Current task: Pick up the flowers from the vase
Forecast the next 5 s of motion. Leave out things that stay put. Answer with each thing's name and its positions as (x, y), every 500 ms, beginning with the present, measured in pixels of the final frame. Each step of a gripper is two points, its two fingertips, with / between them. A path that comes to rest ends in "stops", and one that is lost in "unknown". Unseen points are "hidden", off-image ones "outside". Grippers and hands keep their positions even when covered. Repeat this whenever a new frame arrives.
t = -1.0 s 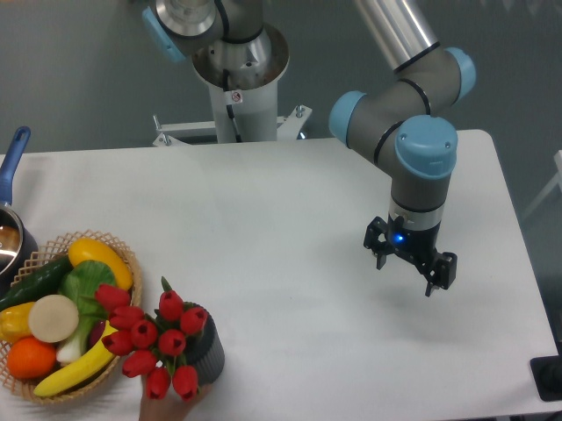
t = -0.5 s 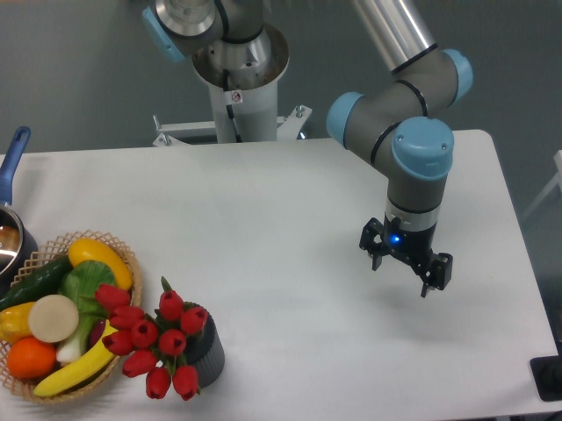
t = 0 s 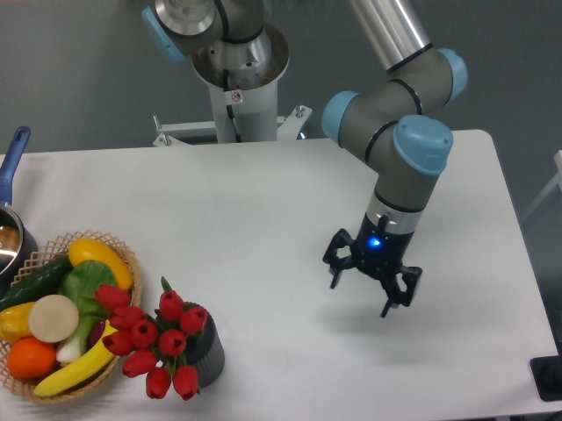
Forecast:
red tulip bouquet: (156, 339) (156, 339) (156, 339) (156, 339) (155, 339) (151, 339) (154, 335) (152, 325) (143, 308) (137, 291) (143, 274)
gripper: (381, 313)/(335, 287) (319, 321)/(274, 289) (250, 319)/(210, 273) (208, 326)/(173, 278) (213, 350)/(178, 300) (174, 344)/(159, 322) (170, 332)/(170, 332) (166, 318)/(166, 318) (154, 310)/(154, 310) (151, 297)/(151, 297) (147, 282)/(147, 282)

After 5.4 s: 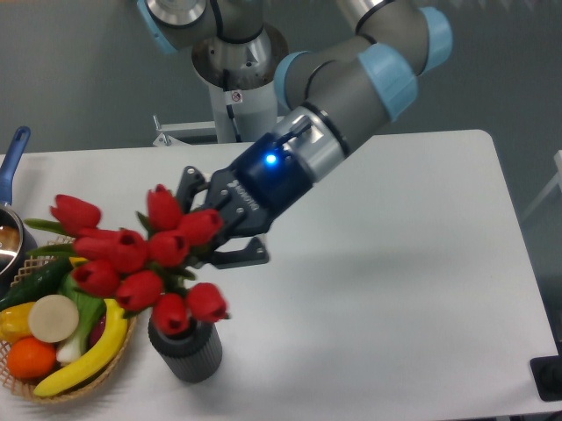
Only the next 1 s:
red tulip bouquet: (148, 261) (303, 249) (413, 273)
gripper: (156, 268)/(156, 268) (307, 258)/(307, 258) (429, 275)/(429, 275)

